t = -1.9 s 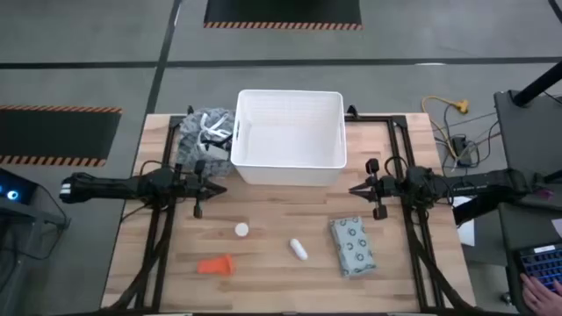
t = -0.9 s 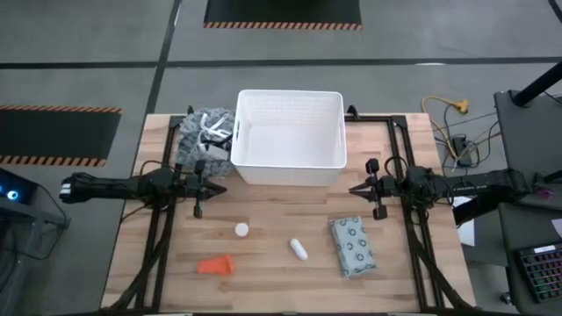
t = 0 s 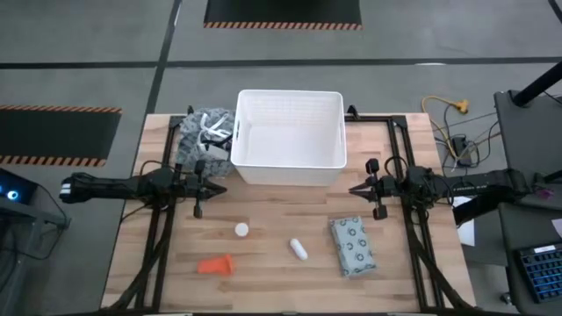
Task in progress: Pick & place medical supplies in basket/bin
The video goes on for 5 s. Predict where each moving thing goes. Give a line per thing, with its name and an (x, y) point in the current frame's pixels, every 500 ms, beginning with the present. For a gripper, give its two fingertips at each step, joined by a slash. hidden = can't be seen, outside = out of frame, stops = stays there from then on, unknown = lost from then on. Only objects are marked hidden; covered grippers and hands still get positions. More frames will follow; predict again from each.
robot's left gripper: (226, 190)/(226, 190) (226, 190)/(226, 190) (226, 190)/(226, 190) (226, 190)/(226, 190) (226, 190)/(226, 190) (226, 189)/(226, 189) (226, 189)/(226, 189) (226, 186)/(226, 186) (225, 175)/(225, 176) stops
robot's right gripper: (349, 191)/(349, 190) (349, 191)/(349, 190) (349, 191)/(349, 190) (349, 191)/(349, 190) (349, 190)/(349, 189) (348, 184)/(348, 184) (348, 176)/(348, 175) (350, 168)/(350, 168) (365, 151)/(364, 149) (351, 164)/(351, 159) (343, 203)/(341, 200)

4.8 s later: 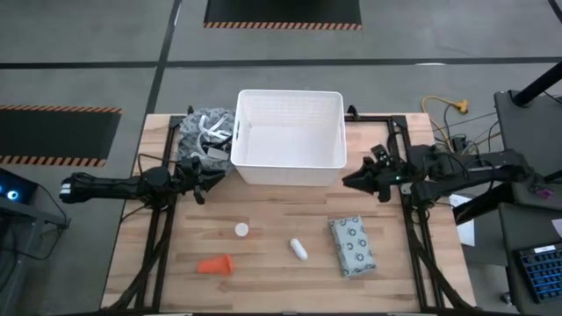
robot's right gripper: (344, 185)/(342, 182) (334, 228)/(334, 225) (330, 234)/(334, 232) (319, 252)/(330, 245) (327, 247)/(341, 240) (335, 252)/(347, 245) (345, 249)/(351, 244) (350, 247)/(351, 247) (350, 242)/(350, 242) (351, 223)/(351, 223) (335, 257)/(344, 252)

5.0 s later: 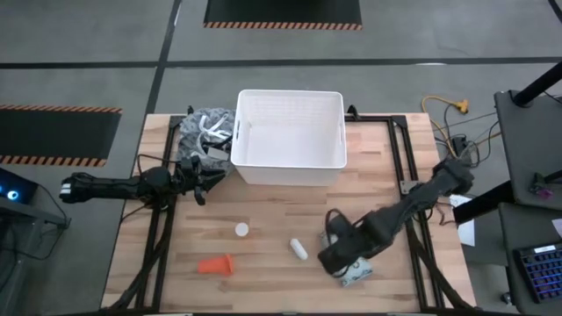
grey patterned packet: (346, 255) (346, 255) (349, 255) (350, 254) (350, 247) (335, 227) (306, 194) (300, 150) (307, 117) (312, 121) (317, 128)
robot's right gripper: (335, 257)/(344, 252) (328, 271)/(344, 260) (335, 274)/(348, 262) (341, 266)/(344, 263) (340, 259)/(340, 259) (329, 236)/(329, 236) (301, 204)/(301, 203) (298, 160)/(298, 160) (306, 123)/(307, 123) (303, 128)/(303, 128) (306, 135)/(306, 135)

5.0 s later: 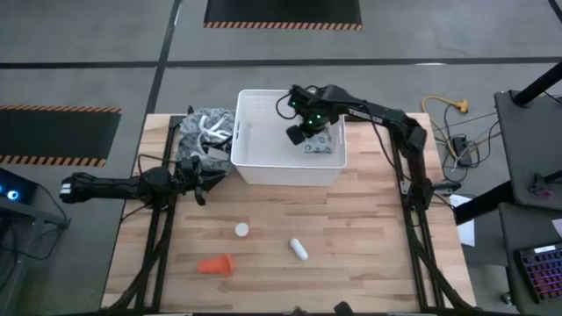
grey patterned packet: (317, 128) (314, 131) (299, 145) stops
robot's right gripper: (306, 135)/(306, 135) (300, 136)/(303, 134) (297, 131)/(304, 126) (290, 122)/(295, 116) (288, 178)/(292, 169) (296, 222)/(303, 206) (288, 241)/(294, 225) (286, 246)/(291, 231) (287, 248)/(295, 236) (287, 256)/(296, 246) (296, 253)/(302, 247)

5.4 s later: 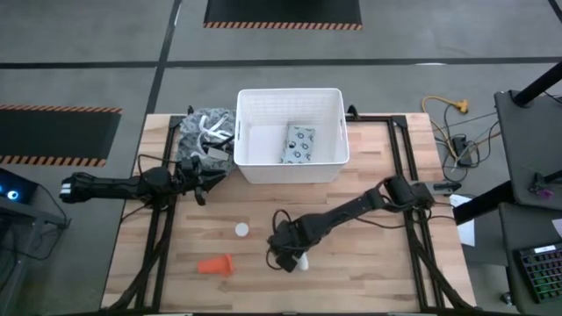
white gauze roll: (301, 259) hidden hidden hidden (326, 154) hidden hidden (328, 155) stops
robot's right gripper: (295, 250)/(295, 250) (271, 213)/(271, 213) (268, 134)/(268, 134) (282, 108)/(288, 103) (283, 117)/(290, 107) (295, 147)/(298, 139) (344, 160)/(344, 154) (372, 167)/(372, 164) (363, 169)/(363, 169) (359, 169)/(359, 169) (357, 162)/(357, 162)

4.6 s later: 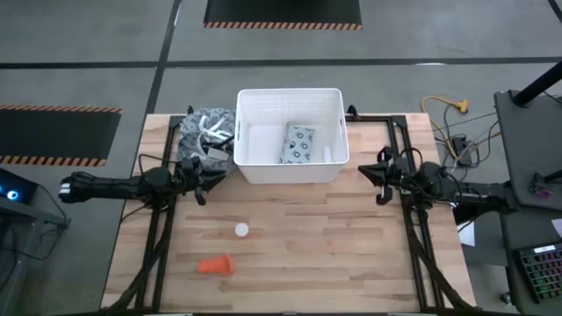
robot's left gripper: (225, 173)/(225, 176) (217, 159)/(217, 167) (234, 166)/(233, 178) (255, 191)/(251, 203) (259, 202)/(253, 216) (250, 220)/(241, 235) (250, 221)/(241, 236) (254, 223)/(244, 238) (254, 225)/(244, 239) (254, 226)/(246, 238) (257, 226)/(252, 235)

